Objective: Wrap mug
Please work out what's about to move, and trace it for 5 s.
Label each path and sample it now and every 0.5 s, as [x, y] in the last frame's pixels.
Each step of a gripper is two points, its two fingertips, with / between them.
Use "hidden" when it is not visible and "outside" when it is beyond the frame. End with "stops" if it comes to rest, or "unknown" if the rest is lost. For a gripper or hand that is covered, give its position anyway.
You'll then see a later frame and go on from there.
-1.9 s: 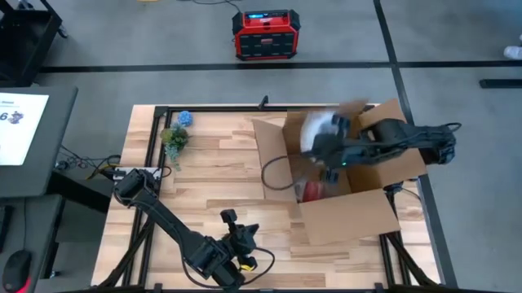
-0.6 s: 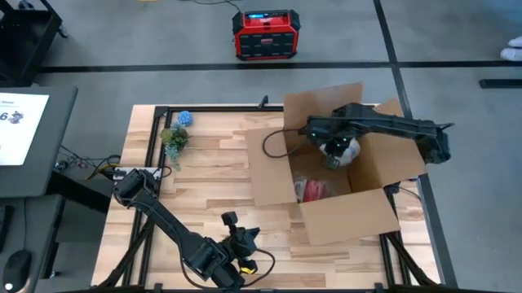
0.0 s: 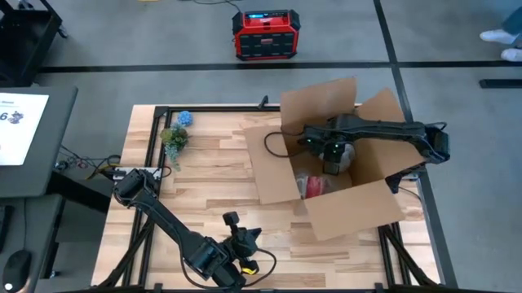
cardboard box: [334, 162] [335, 162] [337, 162] [341, 162] [344, 163] [337, 161] [316, 160] [303, 160] stops
white bubble-wrapped mug: [338, 155] [338, 162] [339, 167] [341, 168] [343, 170] [338, 170] [317, 169] [307, 168] stops
left gripper: [261, 228]/[262, 230] [260, 216]/[262, 217] [269, 202]/[270, 203] [291, 185]/[292, 187] [312, 168]/[313, 170] [301, 168]/[302, 171] [280, 172]/[281, 174] [273, 175]/[274, 177] stops
right gripper: [330, 156]/[339, 160] [339, 140]/[346, 156] [352, 146]/[357, 166] [369, 184]/[374, 194] [387, 223]/[391, 222] [378, 202]/[382, 203] [346, 202]/[349, 202] [344, 221]/[345, 224] [343, 198]/[344, 201] [337, 169]/[336, 171] [344, 123]/[343, 125]

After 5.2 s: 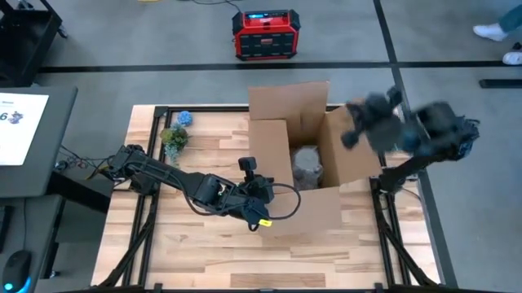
cardboard box: [302, 159] [302, 159] [298, 159] [294, 158] [294, 158] [294, 158] [295, 159] [295, 160] [295, 163] [296, 168] [296, 172]
left gripper: [273, 177]/[274, 179] [273, 177]/[274, 179] [273, 178]/[274, 180] [273, 182]/[274, 185] [274, 184]/[275, 186] [264, 174]/[265, 177] [246, 135]/[247, 138] [254, 115]/[255, 118] [266, 121]/[267, 124] [266, 128]/[267, 131] [266, 135]/[267, 137]
right gripper: [347, 104]/[346, 107] [361, 98]/[363, 100] [346, 125]/[348, 127] [310, 162]/[311, 164] [294, 159]/[295, 161] [286, 158]/[287, 161] [286, 166]/[286, 168] [288, 171]/[289, 174] [288, 173]/[289, 176] [289, 176]/[290, 179] [297, 170]/[298, 172]

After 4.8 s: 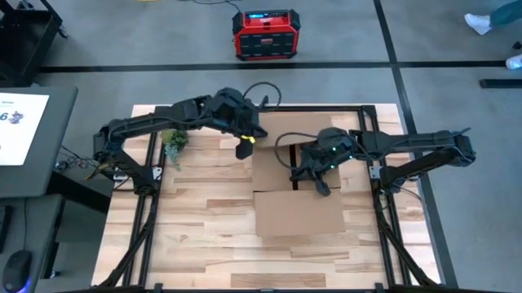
cardboard box: [296, 172] [296, 173] [298, 174] [299, 174] [298, 169] [300, 160] [306, 157] [309, 155] [309, 155] [307, 156] [300, 156]
left gripper: [267, 133]/[268, 135] [266, 138]/[266, 140] [259, 146]/[258, 149] [253, 204]/[253, 207] [277, 226]/[278, 229] [283, 196]/[285, 199] [277, 164]/[279, 166] [273, 143]/[276, 145] [276, 137]/[278, 140] [275, 132]/[276, 134] [268, 146]/[269, 149]
right gripper: [290, 178]/[290, 181] [308, 157]/[309, 160] [304, 149]/[305, 151] [306, 148]/[307, 150] [307, 148]/[308, 150] [310, 145]/[311, 148] [320, 140]/[321, 142] [323, 138]/[324, 140] [318, 141]/[319, 144] [311, 145]/[312, 147] [300, 147]/[300, 149]

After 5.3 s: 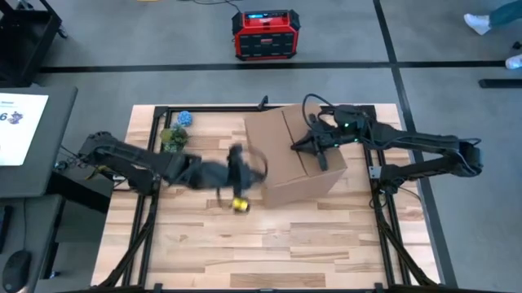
cardboard box: [294, 155] [291, 153] [287, 151] [283, 149] [283, 149] [284, 150] [285, 151] [285, 151] [285, 151] [283, 151] [277, 151]
left gripper: [263, 174]/[264, 177] [257, 176]/[258, 178] [250, 177]/[251, 179] [243, 178]/[245, 180] [256, 221]/[257, 223] [260, 229]/[261, 232] [259, 227]/[260, 229] [259, 225]/[259, 228] [259, 225]/[259, 228] [250, 221]/[251, 224] [250, 212]/[252, 215]
right gripper: [290, 146]/[291, 149] [283, 145]/[284, 147] [276, 143]/[276, 146] [268, 142]/[269, 144] [268, 142]/[269, 144] [270, 144]/[270, 147] [271, 145]/[271, 147] [271, 145]/[272, 147] [271, 145]/[272, 147] [266, 149]/[267, 151] [260, 147]/[261, 149]

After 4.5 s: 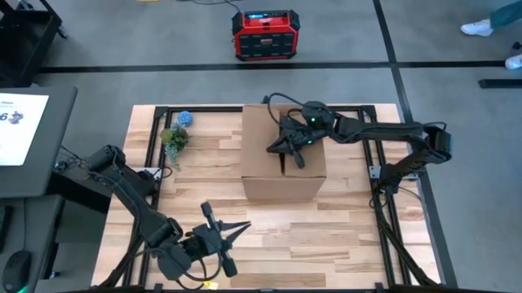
left gripper: [250, 221]/[251, 224] [250, 212]/[252, 215] [250, 208]/[251, 211] [238, 211]/[239, 213] [243, 192]/[244, 195] [224, 175]/[224, 177] [207, 165]/[207, 168] stops
right gripper: [266, 149]/[267, 151] [260, 147]/[261, 149] [261, 144]/[262, 146] [302, 154]/[303, 157] [337, 176]/[338, 178] [342, 186]/[342, 188] [339, 189]/[339, 192] [335, 180]/[335, 182] [333, 178]/[334, 181] [333, 176]/[334, 178] [333, 172]/[334, 174]

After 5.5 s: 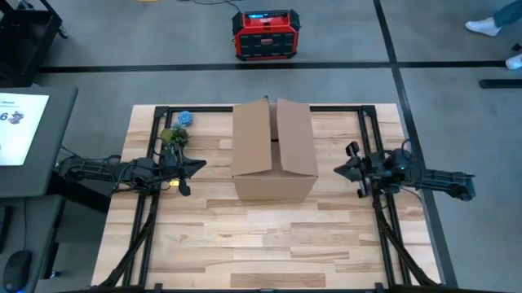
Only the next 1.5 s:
right gripper: [334, 169]/[334, 171] [330, 164]/[330, 166] stops

